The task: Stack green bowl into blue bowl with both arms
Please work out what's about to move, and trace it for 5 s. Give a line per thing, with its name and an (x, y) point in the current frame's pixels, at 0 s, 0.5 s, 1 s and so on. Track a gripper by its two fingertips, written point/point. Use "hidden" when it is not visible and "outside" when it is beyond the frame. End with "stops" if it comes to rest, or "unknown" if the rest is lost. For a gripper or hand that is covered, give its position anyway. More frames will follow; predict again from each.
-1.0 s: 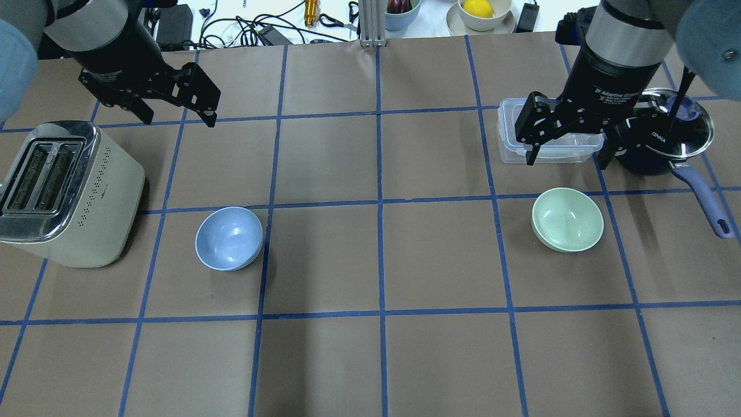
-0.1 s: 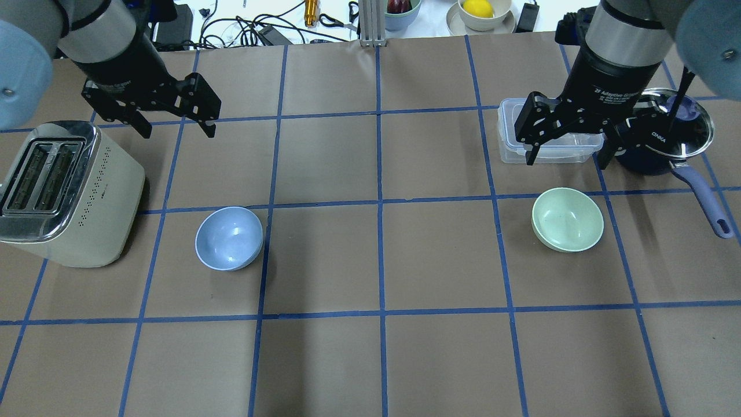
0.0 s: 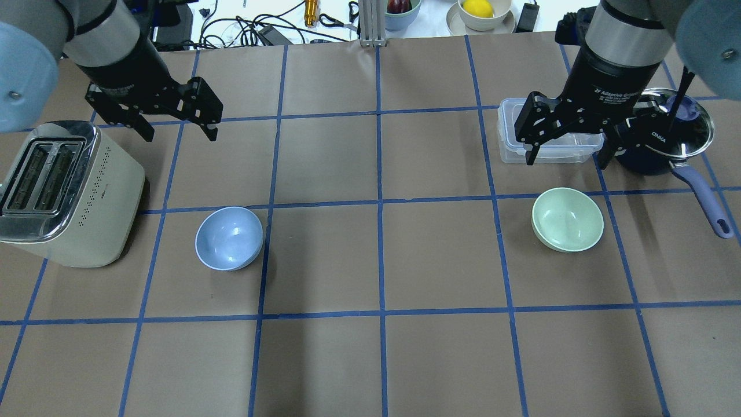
blue bowl: (229, 239) (229, 239) (230, 239) (236, 236) (248, 225) (326, 199) (355, 185) (364, 183) (368, 185) stops
green bowl: (567, 220) (567, 220) (567, 220) (567, 220) (567, 220) (572, 225) (577, 223) (538, 203) (483, 175) (427, 148) (401, 156)
robot's left gripper: (171, 158)/(225, 157) (228, 220)/(273, 222) (246, 250)/(284, 252) (269, 249)/(280, 249) (291, 214)/(294, 214) (358, 196)/(360, 196) (394, 180)/(396, 180) (390, 180)/(405, 179) (313, 133)/(357, 131) (189, 117)/(241, 117) (150, 130)/(209, 132)
robot's right gripper: (530, 162)/(594, 166) (548, 149)/(609, 151) (607, 170)/(657, 167) (602, 204)/(644, 198) (584, 218)/(622, 214) (590, 228)/(598, 227) (602, 220)/(604, 220) (614, 195)/(616, 195) (576, 164)/(578, 164) (468, 149)/(471, 149) (402, 172)/(404, 172)

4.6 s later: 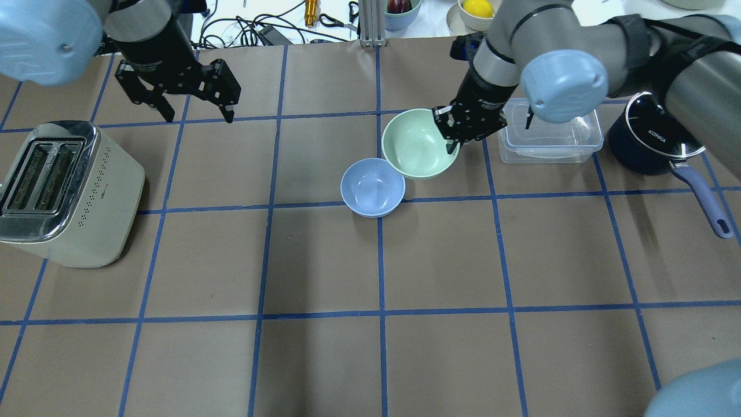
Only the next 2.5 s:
green bowl: (419, 144) (398, 158) (377, 172) (372, 182) stops
robot's left gripper: (178, 118)/(232, 118) (150, 131)/(209, 132) (152, 129)/(210, 130) (152, 129)/(210, 132) (149, 124)/(208, 127) (140, 110)/(201, 113)
robot's right gripper: (454, 151)/(456, 151) (400, 175)/(402, 175) (400, 182)/(402, 182) (390, 176)/(411, 178) (432, 154)/(480, 158) (515, 158)/(577, 161)

